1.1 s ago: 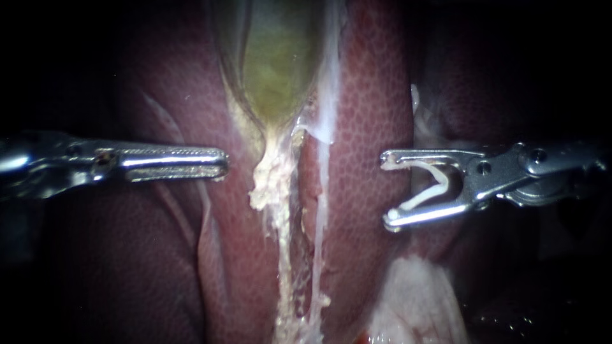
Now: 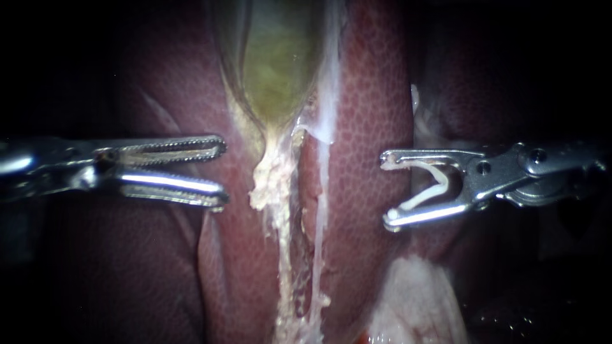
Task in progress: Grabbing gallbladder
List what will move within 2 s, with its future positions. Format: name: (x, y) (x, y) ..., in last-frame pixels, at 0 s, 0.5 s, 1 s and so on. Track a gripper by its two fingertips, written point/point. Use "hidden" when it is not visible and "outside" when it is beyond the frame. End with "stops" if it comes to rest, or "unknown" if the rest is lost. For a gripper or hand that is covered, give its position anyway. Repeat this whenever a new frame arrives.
left gripper: (224, 145)/(225, 200) (252, 153)/(258, 206) (274, 165)/(282, 209) (279, 171)/(284, 191) (258, 165)/(261, 172)

